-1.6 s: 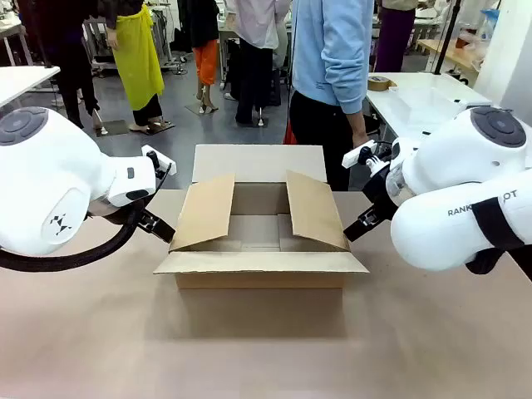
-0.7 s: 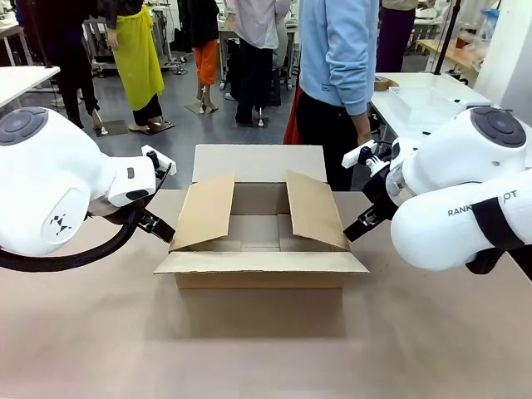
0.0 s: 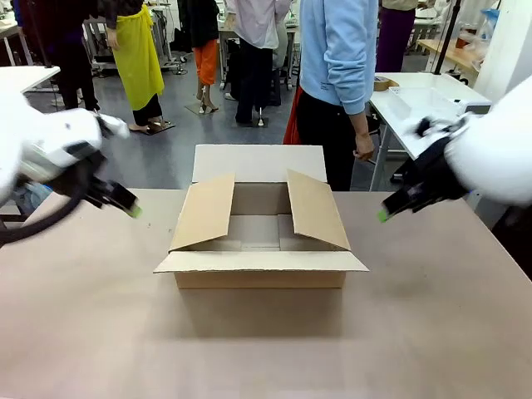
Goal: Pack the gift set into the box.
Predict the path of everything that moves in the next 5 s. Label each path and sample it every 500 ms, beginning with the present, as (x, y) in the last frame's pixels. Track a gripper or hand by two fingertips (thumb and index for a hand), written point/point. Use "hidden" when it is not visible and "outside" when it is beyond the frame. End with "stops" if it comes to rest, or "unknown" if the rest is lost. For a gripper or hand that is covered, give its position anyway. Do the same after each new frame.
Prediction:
white digital clock: (476, 109) (476, 109) (476, 109) hidden hidden hidden hidden hidden hidden hidden (446, 80)
hand on the left: (370, 156)/(364, 160) (370, 156)/(364, 160) (370, 156)/(363, 160) (368, 156)/(361, 160) (365, 155)/(359, 159) (363, 155)/(357, 159) (363, 155)/(357, 160) (365, 156)/(358, 161) (359, 155)/(352, 160) (351, 159)/(344, 165) (357, 158)/(351, 163)
hand on the right: outside outside outside outside outside outside outside (416, 89)/(427, 88) (441, 83)/(455, 78) (465, 101)/(480, 102) (451, 82)/(465, 81)
robot's left gripper: (137, 217)/(106, 206) outside outside outside (54, 113)/(42, 136) (114, 134)/(93, 146) (179, 152)/(145, 160) (246, 190)/(206, 178) (244, 191)/(206, 180) (253, 211)/(217, 198) (233, 202)/(198, 186)
robot's right gripper: (410, 211)/(379, 219) (507, 171)/(502, 136) outside outside (413, 155)/(394, 136) (361, 160)/(343, 160) (323, 152)/(323, 177) (337, 157)/(343, 187) (328, 157)/(334, 188) stops

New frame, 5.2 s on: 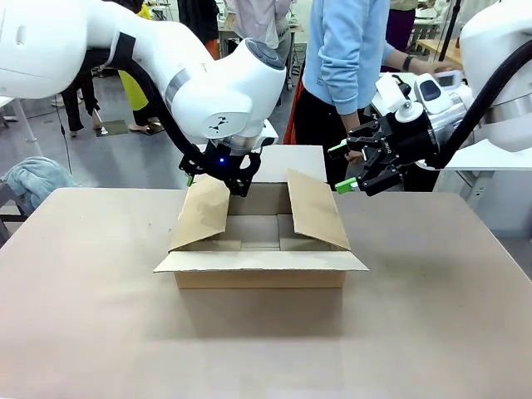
grey pouch with black zipper: hidden hidden hidden hidden hidden (434, 92) (427, 99) (425, 101) hidden hidden hidden
white digital clock: (446, 80) hidden hidden hidden hidden (410, 104) (409, 104) (408, 104) hidden hidden hidden
hand on the left: (360, 157)/(353, 163) (360, 157)/(353, 162) (359, 158)/(352, 164) (349, 163)/(342, 168) (361, 162)/(354, 167) (374, 161)/(367, 166) (369, 161)/(363, 166) (362, 163)/(355, 168) (351, 164)/(344, 170) (363, 154)/(356, 160) (366, 151)/(360, 157)
hand on the right: (445, 75)/(460, 72) (416, 89)/(426, 90) (460, 90)/(472, 93) outside outside (428, 87)/(436, 78) (430, 83)/(442, 82) (439, 104)/(449, 106) outside outside outside
robot's left gripper: (227, 201)/(192, 184) (197, 183)/(158, 168) (162, 177)/(122, 177) (147, 195)/(122, 211) (154, 188)/(126, 201) stops
robot's right gripper: (330, 157)/(336, 188) (330, 157)/(336, 188) (330, 157)/(336, 188) (330, 157)/(336, 188) (314, 172)/(321, 196) (309, 170)/(292, 174) (312, 190)/(278, 196) (314, 179)/(279, 184) (320, 195)/(281, 204) (339, 194)/(300, 204) (384, 178)/(340, 183)

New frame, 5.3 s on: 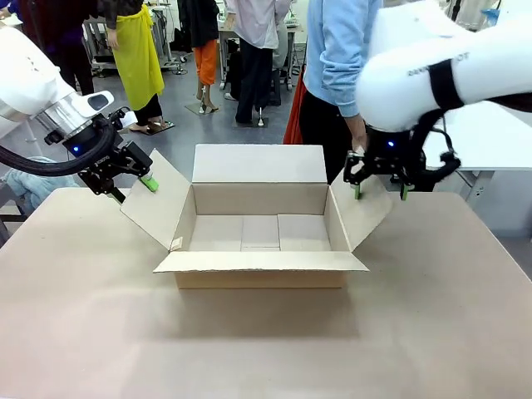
white plastic basket: hidden hidden hidden (391, 108) (380, 122) (377, 128) (360, 118) (316, 119) (267, 168) (256, 219) (257, 226)
grey pouch with black zipper: hidden hidden hidden (390, 115) (385, 122) (382, 127) (364, 116) (317, 117) (268, 169) (258, 225) (258, 234)
white digital clock: hidden hidden hidden (367, 111) (362, 117) (360, 122) (344, 107) (301, 101) (254, 147) (241, 199) (242, 209)
hand on the left: (366, 150)/(360, 156) outside (403, 96)/(406, 109) (372, 108)/(370, 121) (349, 122)/(347, 133) (343, 127)/(342, 137) (323, 105)/(315, 119) (270, 91)/(257, 107) (213, 139)/(200, 152) (214, 177)/(202, 190) (250, 142)/(244, 153)
hand on the right: outside outside (390, 83)/(403, 81) (388, 87)/(405, 90) outside outside outside (367, 88)/(376, 107) (327, 127)/(336, 157) (319, 165)/(328, 190) (328, 144)/(333, 157)
robot's right gripper: (403, 200)/(360, 197) (408, 216)/(367, 207) stops

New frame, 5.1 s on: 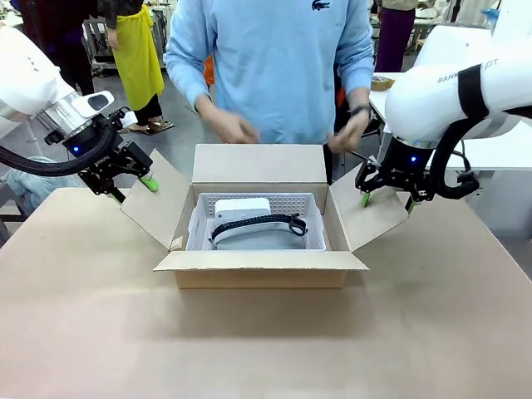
brown cardboard box: (261, 233) (261, 233) (261, 233) (261, 233) (261, 233) (261, 233) (261, 233) (261, 233) (261, 233) (264, 236) (270, 246)
hand on the left: (257, 136)/(252, 145) outside outside outside (172, 152)/(171, 164) (190, 175)/(194, 190) (212, 204)/(223, 223) (228, 219)/(225, 249) (242, 228)/(236, 268) (243, 225)/(233, 268) (233, 212)/(207, 244)
hand on the right: (330, 140)/(334, 150) (327, 163)/(331, 175) (329, 181)/(334, 189) (328, 179)/(331, 189) (361, 151)/(360, 170) (352, 154)/(346, 176) (326, 169)/(317, 190) (320, 185)/(304, 190) (307, 193)/(291, 189) (298, 197)/(295, 192) (308, 219)/(323, 223)
robot's left gripper: (154, 190)/(125, 202) (114, 138)/(106, 161) (74, 135)/(97, 156) (83, 127)/(98, 149) stops
robot's right gripper: (407, 212)/(366, 204) (426, 173)/(399, 145) (445, 182)/(446, 140) (442, 173)/(437, 133) stops

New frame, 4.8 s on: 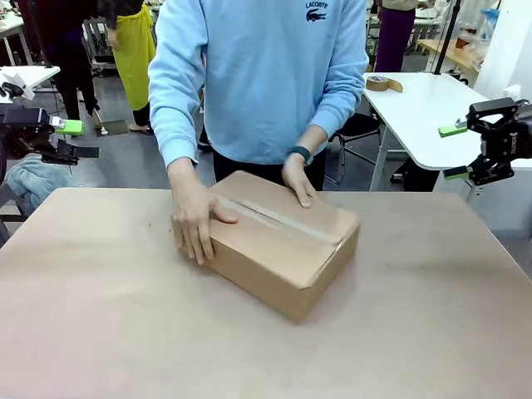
brown cardboard box: (269, 242) (270, 252) (265, 254) stops
hand on the left: (236, 220)/(210, 258) (230, 203)/(204, 229) (233, 203)/(205, 223) (234, 201)/(205, 222) (237, 196)/(205, 220) (238, 196)/(205, 219) (238, 196)/(205, 219) (238, 196)/(205, 219) (238, 195)/(205, 217) (241, 190)/(215, 209) (259, 186)/(249, 199)
hand on the right: (306, 205)/(313, 199) (310, 235)/(331, 249) (306, 232)/(329, 251) (298, 196)/(319, 214) (298, 196)/(319, 214) (298, 196)/(319, 214) (298, 196)/(319, 214) (298, 196)/(319, 214) (298, 196)/(319, 213) (304, 190)/(321, 203) (331, 164)/(337, 171)
robot's left gripper: (83, 130)/(98, 152) (83, 130)/(98, 152) (83, 130)/(98, 152) (159, 140)/(165, 138) (210, 170)/(213, 145) (213, 176)/(217, 151) (219, 215)/(225, 185) (235, 243)/(241, 214) (233, 234)/(237, 208) stops
robot's right gripper: (444, 174)/(439, 134) (444, 174)/(439, 134) (444, 174)/(439, 134) (348, 161)/(334, 143) (303, 160)/(303, 170) (291, 152)/(296, 175) (283, 186)/(291, 218) (287, 209)/(295, 235) (295, 216)/(301, 239) stops

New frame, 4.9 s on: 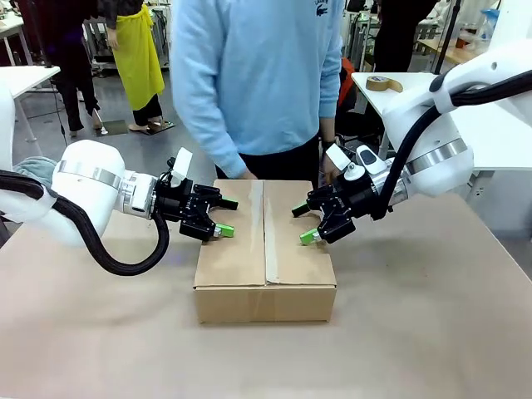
roll of brown tape: (378, 83) (378, 83) (378, 83) (393, 78) (326, 104) (284, 112) (278, 126) (272, 140) (271, 142) stops
hand on the left: (259, 186)/(249, 199) outside (354, 151)/(347, 158) (382, 92)/(380, 110) (330, 117)/(327, 124) (271, 112)/(276, 120) (269, 201)/(266, 207) (266, 289)/(256, 295) (283, 290)/(263, 300) (300, 291)/(269, 306) (313, 291)/(274, 310)
hand on the right: (325, 179)/(330, 188) (356, 105)/(367, 102) (363, 81)/(380, 78) (386, 74)/(403, 64) (318, 96)/(336, 103) (279, 99)/(290, 123) (274, 117)/(284, 137) (269, 136)/(278, 151) (269, 139)/(278, 154) (269, 142)/(277, 156) (268, 144)/(277, 158)

